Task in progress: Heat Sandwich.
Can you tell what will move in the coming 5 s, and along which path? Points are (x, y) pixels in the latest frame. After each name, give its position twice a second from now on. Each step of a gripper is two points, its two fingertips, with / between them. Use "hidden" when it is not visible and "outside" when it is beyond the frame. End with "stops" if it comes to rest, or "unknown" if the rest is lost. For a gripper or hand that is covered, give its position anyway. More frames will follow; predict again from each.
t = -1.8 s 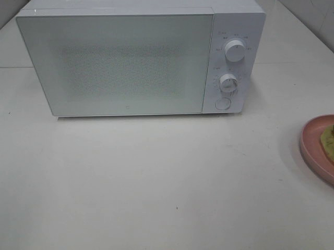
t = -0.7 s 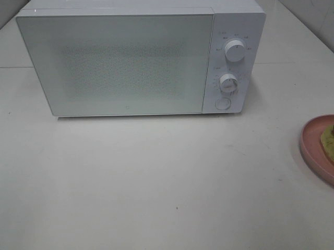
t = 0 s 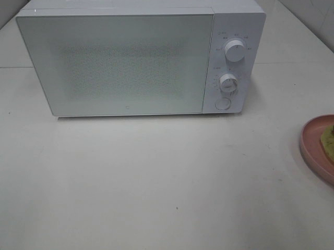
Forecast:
black robot gripper: outside outside outside (293, 60)/(296, 52) (272, 78)/(275, 71) (240, 102)/(243, 96) (230, 115)/(233, 111) (228, 113)/(233, 107) (240, 105)/(241, 98) (246, 114)/(247, 108) (244, 116)/(245, 110)

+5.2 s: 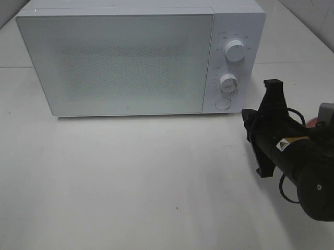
white microwave door: (120, 65) (120, 65) (120, 65) (120, 65) (117, 71) (110, 86) (103, 100) (75, 118) (71, 122) stops
black robot gripper: (243, 117)/(244, 111) (233, 108)/(234, 103) (219, 109)/(219, 105) (220, 108)/(220, 103) (220, 107)/(220, 103) (219, 106)/(220, 102) (219, 106)/(219, 102) (219, 106)/(219, 101) (220, 104)/(221, 100) (226, 103)/(226, 98) (234, 121)/(232, 117)

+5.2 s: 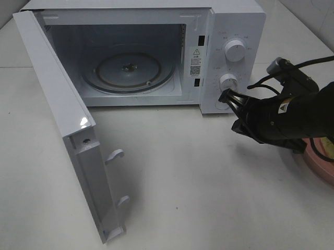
black robot gripper: (237, 128)/(234, 125) (249, 153)/(245, 151) (262, 161)/(268, 153) (277, 165)/(292, 154) (295, 159)/(315, 146) (303, 157)/(323, 144) (302, 163)/(323, 152) (301, 169)/(323, 159) (308, 169)/(321, 162) (311, 168)/(319, 162) (318, 166)/(324, 161)

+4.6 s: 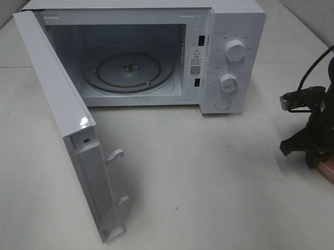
pink plate with sandwich: (331, 148) hidden hidden hidden (333, 148) (321, 159) (302, 157) (280, 154) (246, 145) (218, 133) (213, 127)
black robot gripper: (312, 167)/(318, 162) (319, 166)/(325, 161) (324, 168)/(329, 163) (325, 174)/(330, 169) (322, 187)/(327, 180) (317, 195)/(319, 185) (309, 181)/(312, 169) (297, 167)/(300, 153) (271, 155)/(273, 141) (246, 143)/(246, 130) (243, 132)/(243, 118)

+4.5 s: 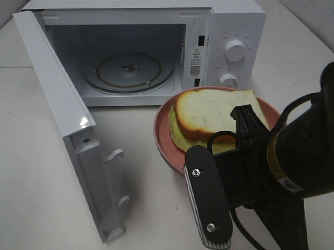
pink plate with sandwich: (217, 132) (213, 126) (208, 120) (200, 114) (184, 110) (167, 105) (152, 96) (139, 87) (131, 84) (127, 78) (125, 73)
black robot gripper: (245, 143)/(246, 129) (243, 132)/(243, 117) (241, 121)/(240, 106) (234, 111)/(233, 96) (215, 105)/(213, 91) (195, 100)/(193, 86) (178, 89)/(175, 77) (164, 79)/(162, 67) (153, 76)/(151, 64) (146, 70)/(143, 58) (140, 67)/(138, 54)

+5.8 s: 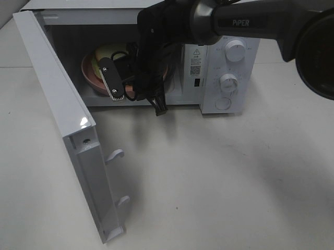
black robot gripper: (138, 66)/(136, 54) (140, 76)/(138, 51) (142, 90)/(139, 46) (144, 95)/(141, 43) (151, 104)/(151, 41) (169, 120)/(174, 42) (189, 135)/(207, 44) (207, 143)/(234, 65) (231, 141)/(261, 98) outside outside

